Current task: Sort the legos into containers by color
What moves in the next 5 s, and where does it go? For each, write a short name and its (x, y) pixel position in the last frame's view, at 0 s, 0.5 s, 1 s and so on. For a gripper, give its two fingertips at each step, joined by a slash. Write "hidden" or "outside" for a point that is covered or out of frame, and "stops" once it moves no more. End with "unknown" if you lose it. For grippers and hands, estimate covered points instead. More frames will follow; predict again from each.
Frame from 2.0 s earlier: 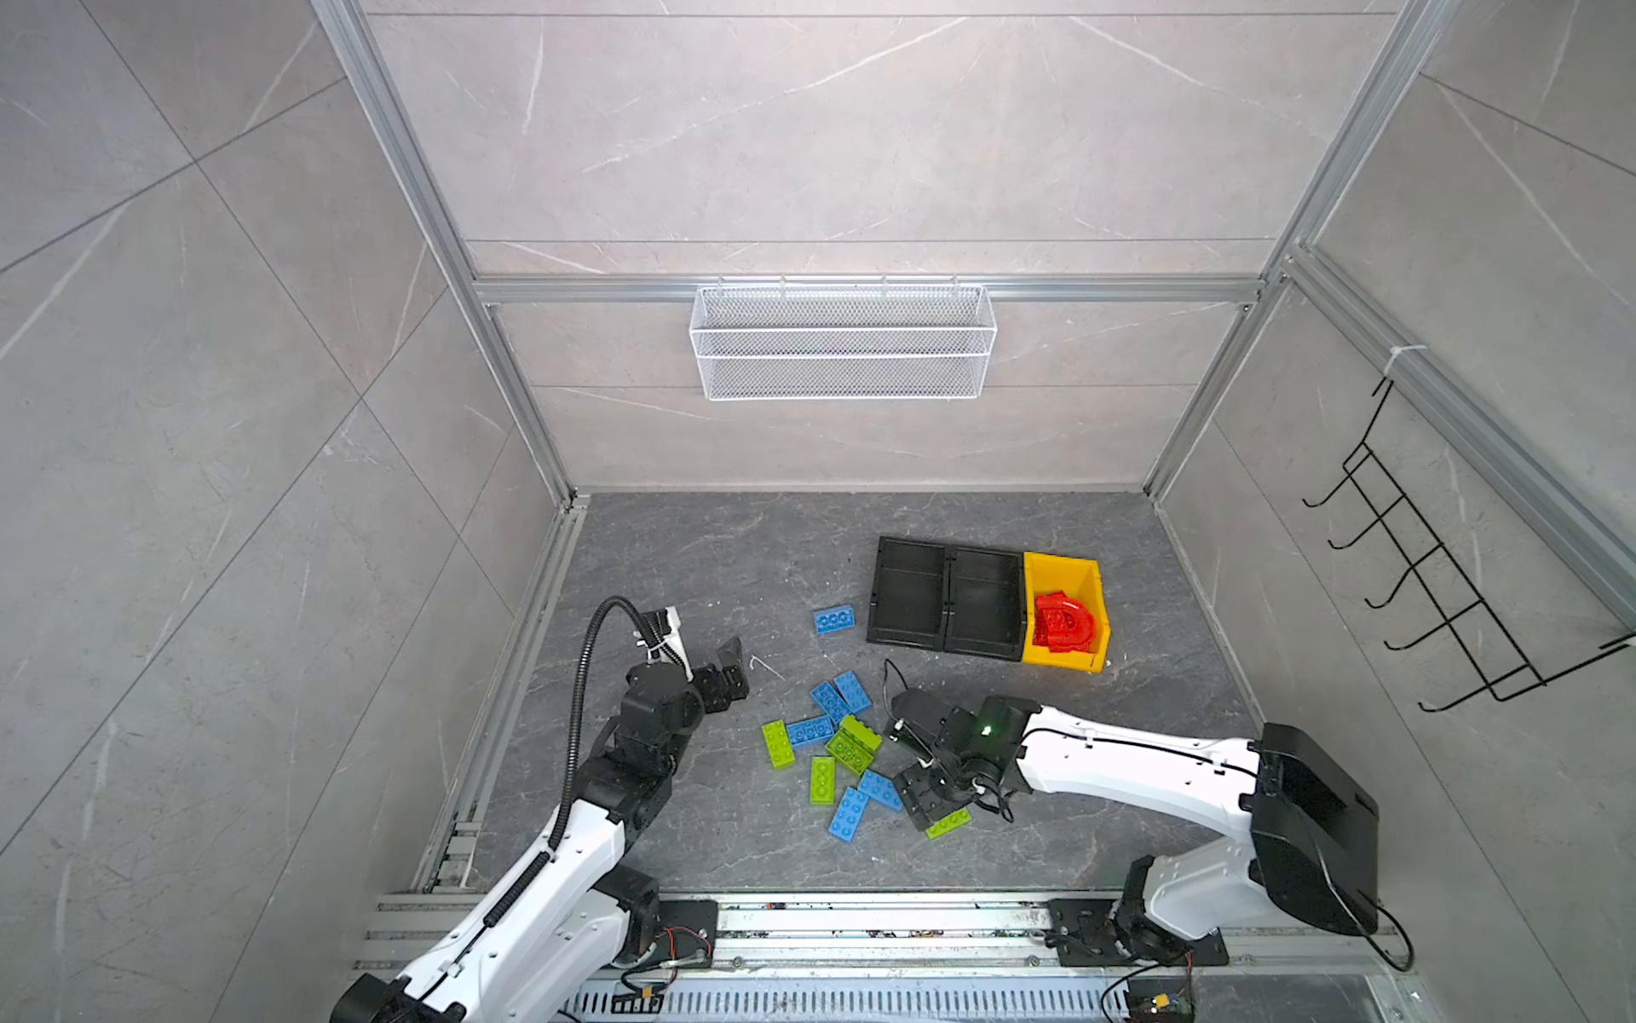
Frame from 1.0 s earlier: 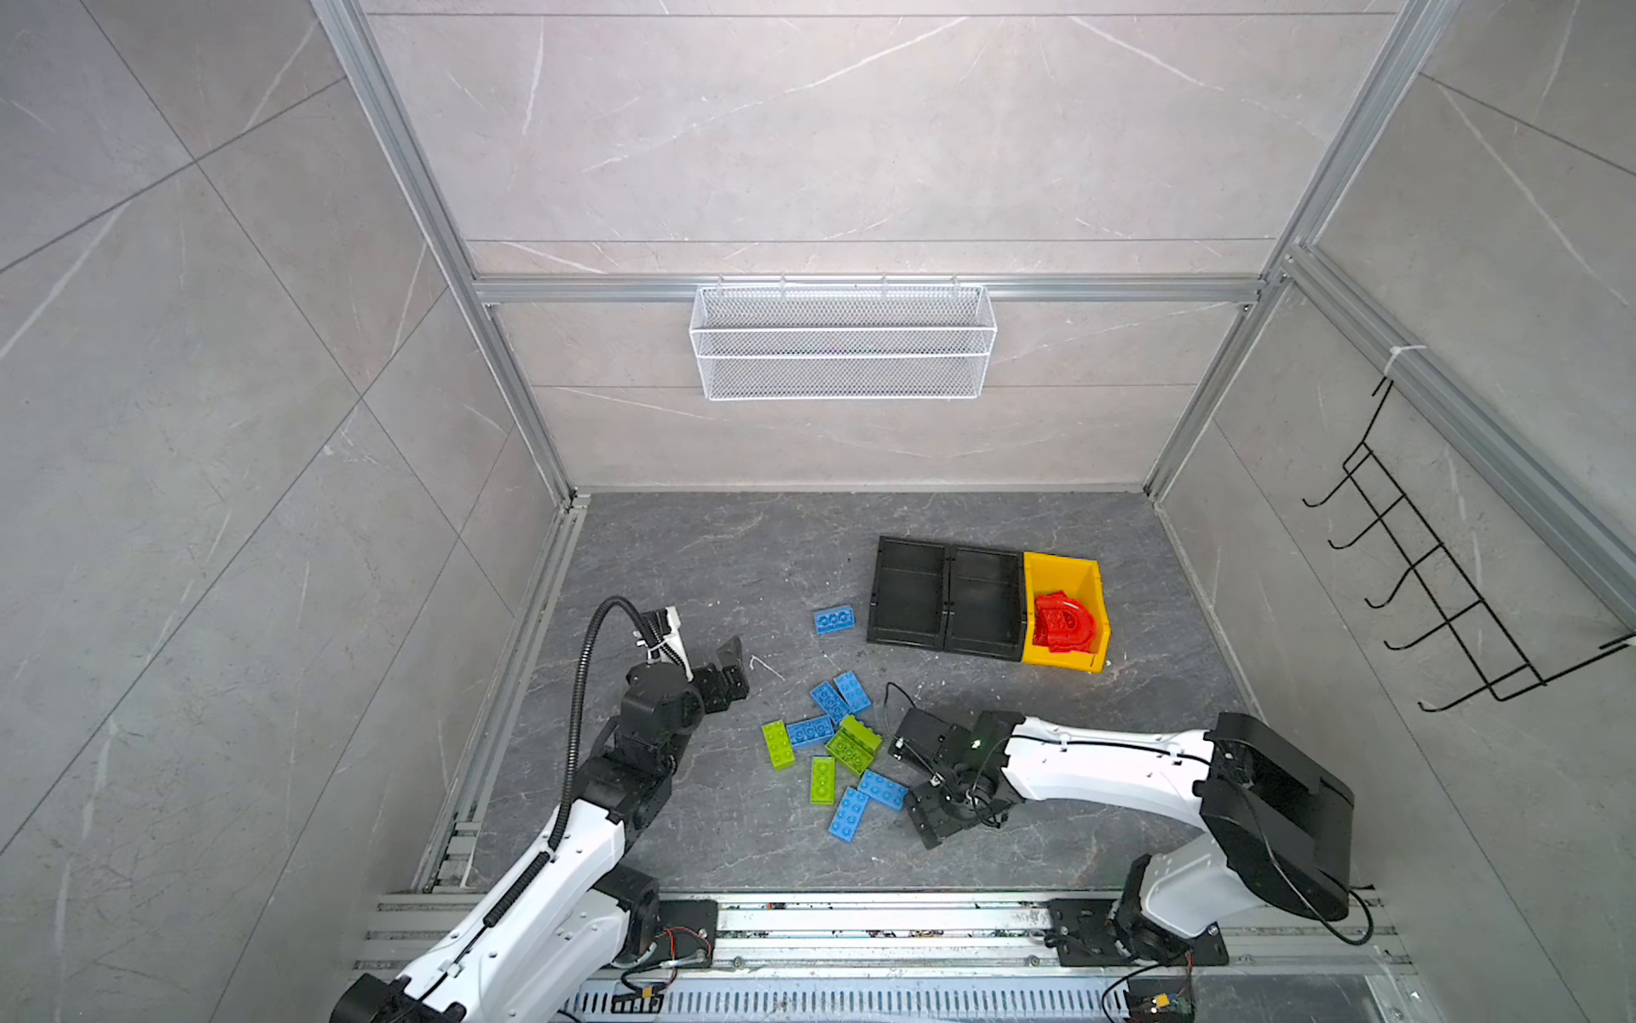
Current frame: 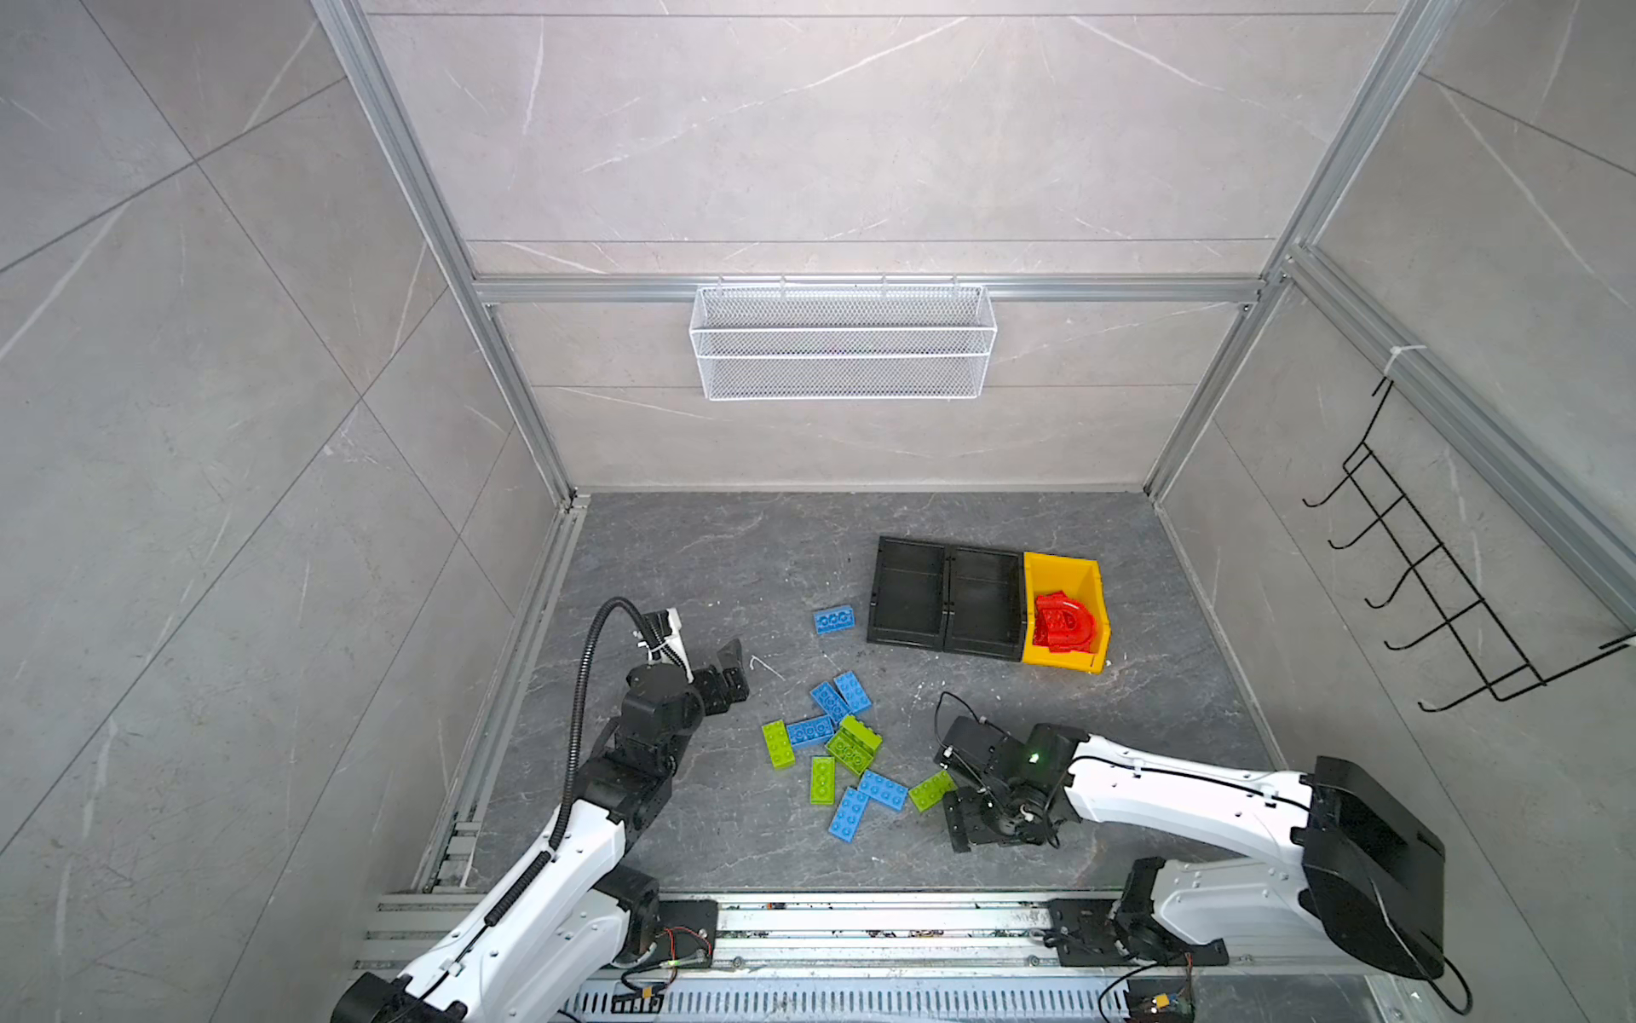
right gripper: (959, 852)/(946, 800) (943, 841)/(930, 790) (956, 826)/(943, 775) (973, 772)/(963, 725) (983, 631)/(978, 599) (989, 612)/(984, 575) (979, 659)/(973, 616) (947, 792)/(937, 744) (931, 821)/(923, 772) (954, 791)/(942, 745) (944, 804)/(938, 755)

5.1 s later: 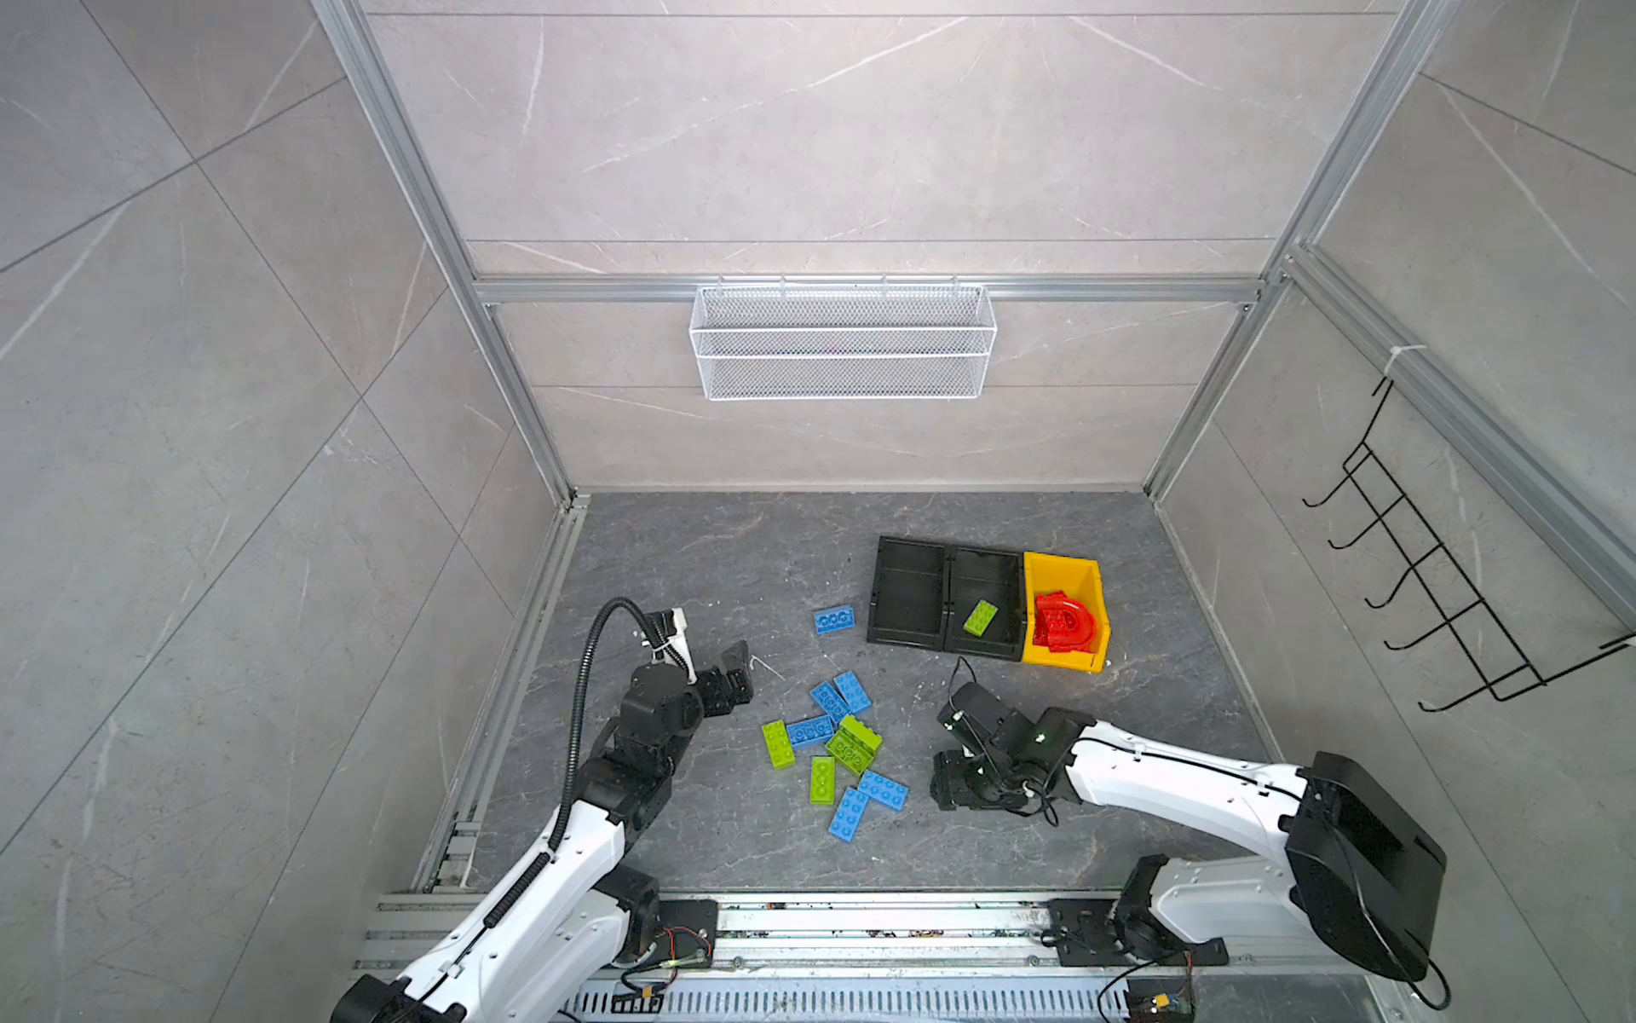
green lego brick: hidden (946, 772) (946, 771) (951, 737) (959, 683) (986, 608) (967, 603) stops
right gripper: (941, 808)/(936, 760) (920, 780)/(913, 731) (927, 778)/(916, 733) (940, 745)/(929, 705) (956, 691)/(948, 657) (990, 614)/(984, 578) (990, 595)/(985, 554) (890, 713)/(869, 679) (870, 747)/(845, 718) (878, 743)/(855, 715) (886, 744)/(863, 716)

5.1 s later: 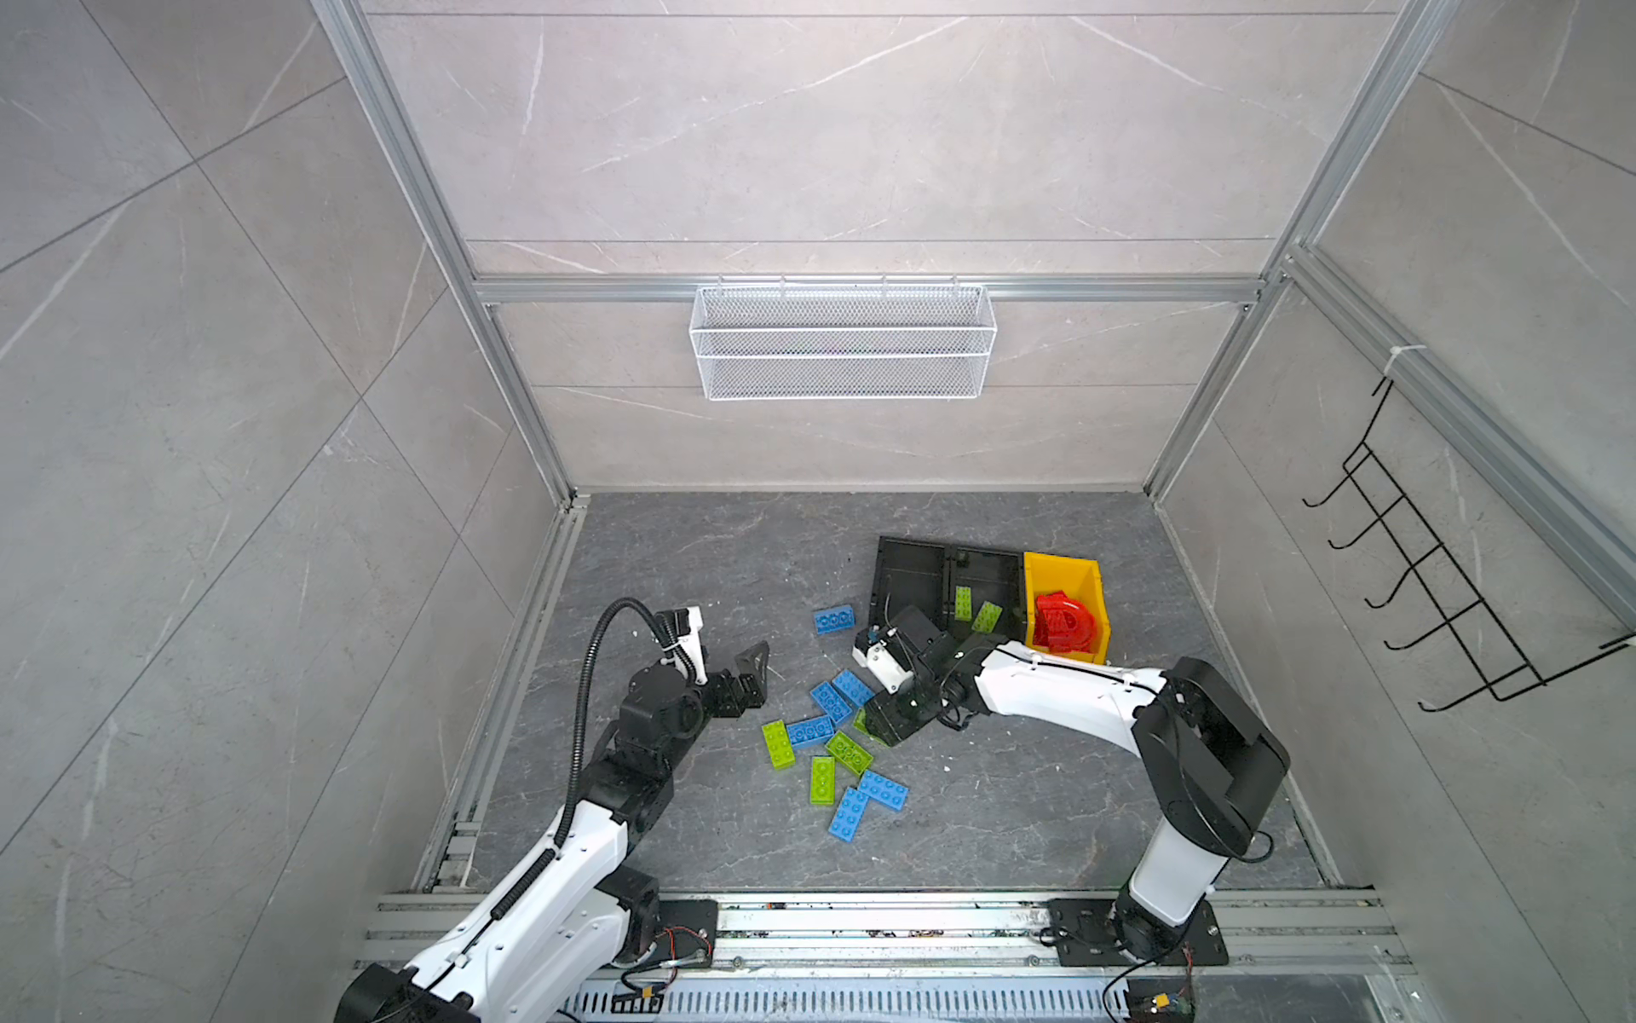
green lego brick: (867, 731) (872, 729) (910, 678) (977, 588) stops
left gripper: (767, 644)/(762, 693) (766, 644)/(762, 693) (764, 644)/(762, 693) (764, 644)/(762, 693) (774, 636)/(772, 683) (804, 612)/(803, 653) (826, 604)/(821, 639) (841, 610)/(827, 639) stops
right gripper: (887, 744)/(864, 716) (890, 744)/(867, 717) (925, 696)/(907, 669) (987, 611)/(979, 581) (993, 608)/(984, 573) (1004, 623)/(993, 582) (1007, 630)/(991, 588) (1003, 633)/(981, 591) stops

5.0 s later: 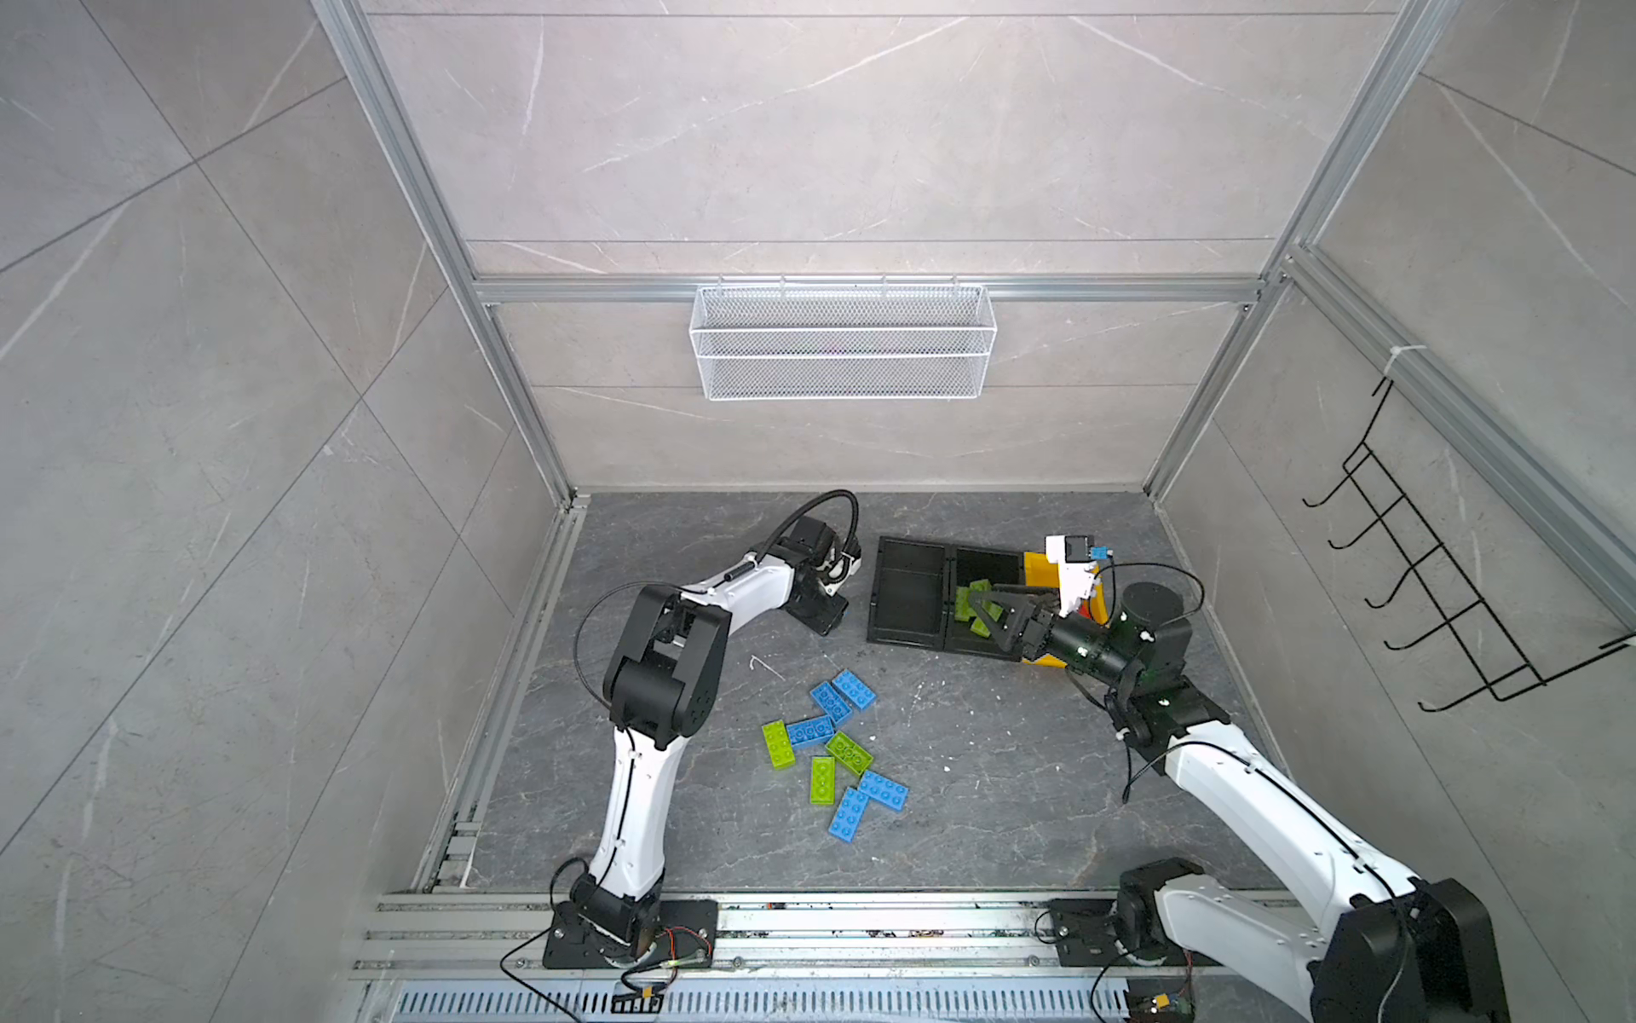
blue lego brick: hidden hidden (841, 527) hidden hidden hidden (897, 596) (897, 596) (897, 596) hidden (897, 596)
blue lego brick: (854, 688) (854, 688) (854, 688) (854, 688) (854, 688) (854, 688) (854, 688) (854, 688) (854, 686) (859, 667) (909, 577)
left gripper: (846, 606)/(826, 632) (836, 591)/(821, 621) (870, 542)/(852, 577) (923, 563)/(900, 597) (861, 598)/(846, 633) (771, 643)/(771, 680) (736, 639)/(746, 683) stops
right gripper: (999, 634)/(974, 593) (999, 634)/(974, 593) (1001, 636)/(975, 595) (1005, 642)/(979, 601) (953, 663)/(929, 626) (883, 691)/(860, 661) (876, 714)/(851, 684) (875, 724)/(850, 693) (866, 711)/(843, 682) (869, 694)/(848, 666) (921, 607)/(911, 574)

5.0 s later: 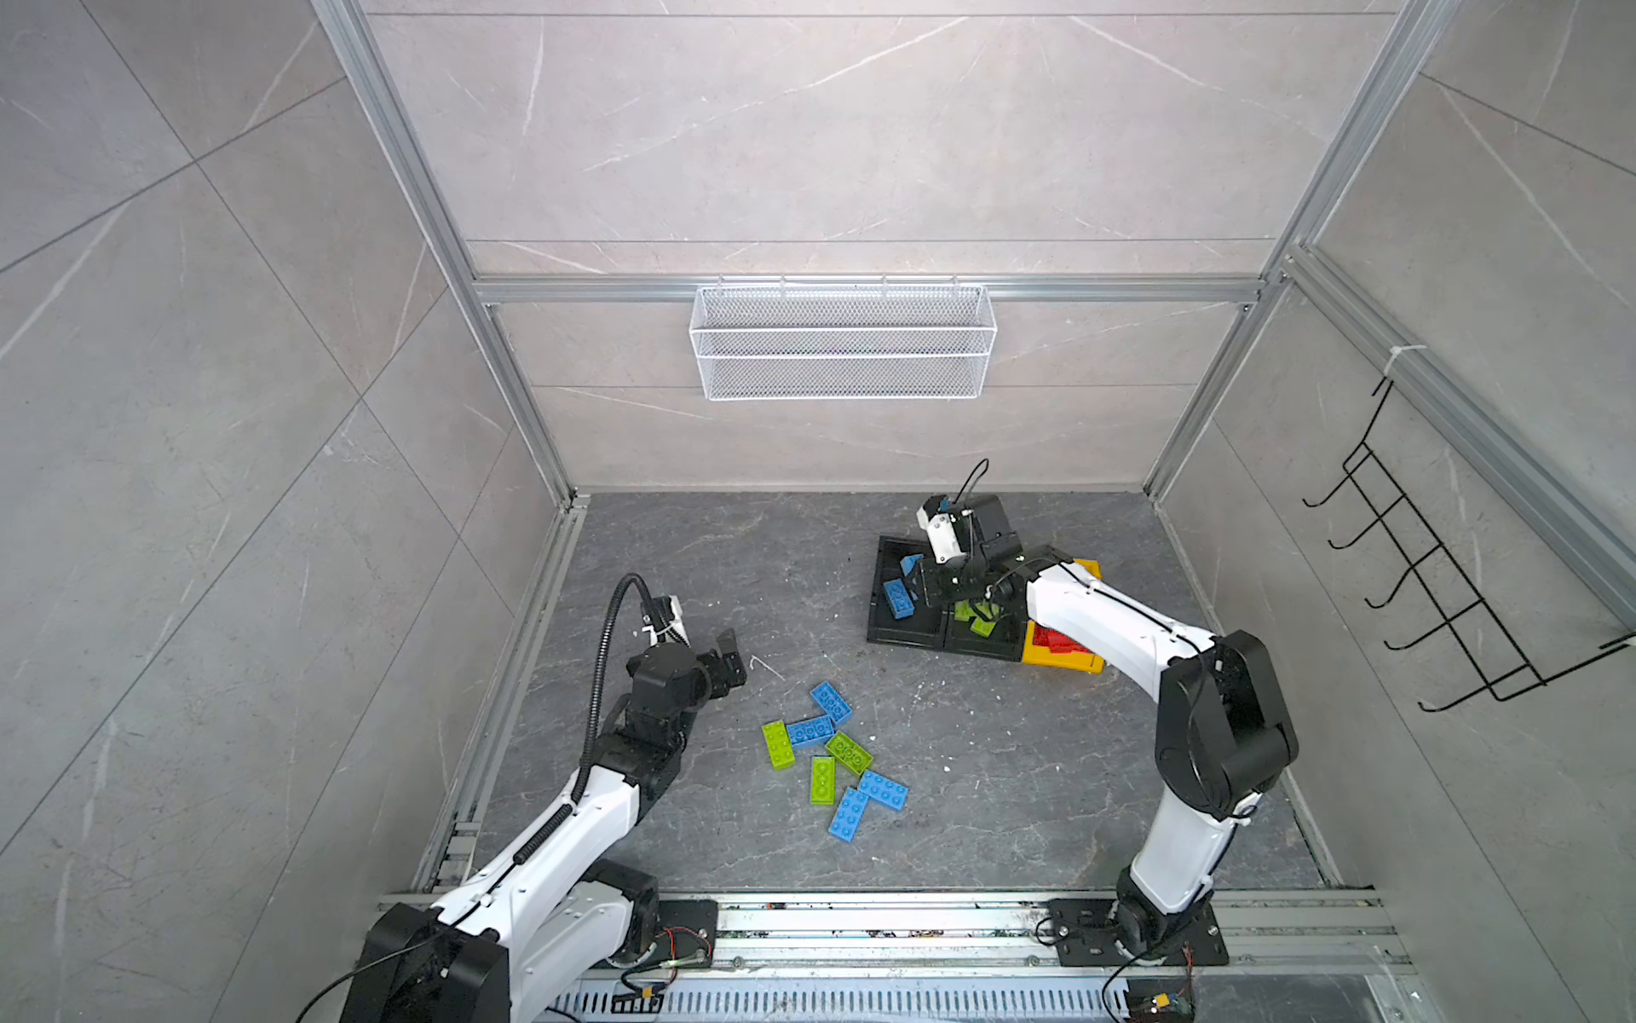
blue lego brick: (913, 570) (913, 562) (913, 577) (913, 614) hidden (913, 614) (913, 614) hidden hidden (913, 614) (913, 614)
blue lego brick: (831, 701) (831, 701) (831, 701) (831, 701) (831, 701) (831, 701) (835, 701) (856, 677) (885, 636) (905, 614) (900, 612)
right gripper: (925, 601)/(915, 568) (922, 592)/(912, 559) (921, 600)/(910, 565) (910, 624)/(890, 584) (844, 697)/(816, 663) (826, 714)/(801, 678) (827, 713)/(804, 681) (850, 685)/(828, 657) (889, 639)/(869, 611) (918, 599)/(900, 566) (913, 609)/(889, 573)

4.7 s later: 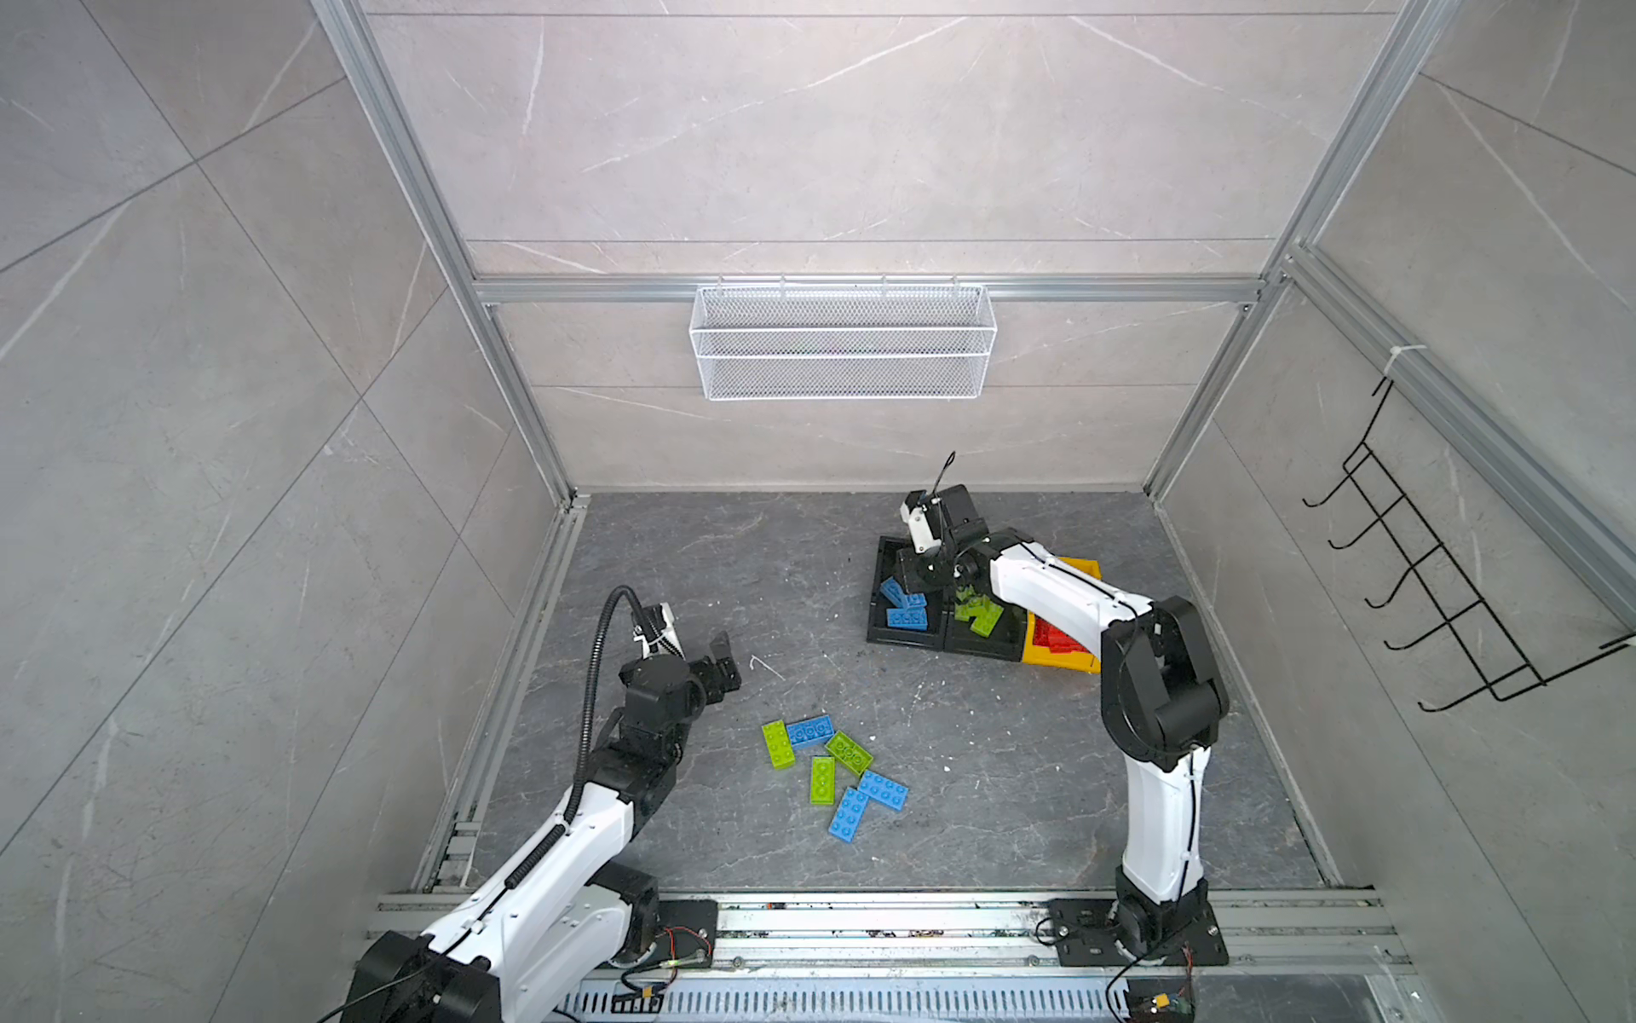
green lego brick: (849, 754) (849, 754) (849, 754) hidden hidden (862, 730) (889, 673) (948, 603) (979, 591) hidden (977, 616)
right gripper: (920, 593)/(900, 558) (907, 619)/(882, 583) (872, 788)/(836, 757) (867, 783)/(833, 752) (862, 777)/(831, 747) (879, 754)/(853, 726) (906, 696)/(887, 668) (961, 625)/(948, 597) (992, 602)/(979, 569) (984, 630)/(965, 585) (937, 750)/(908, 708)

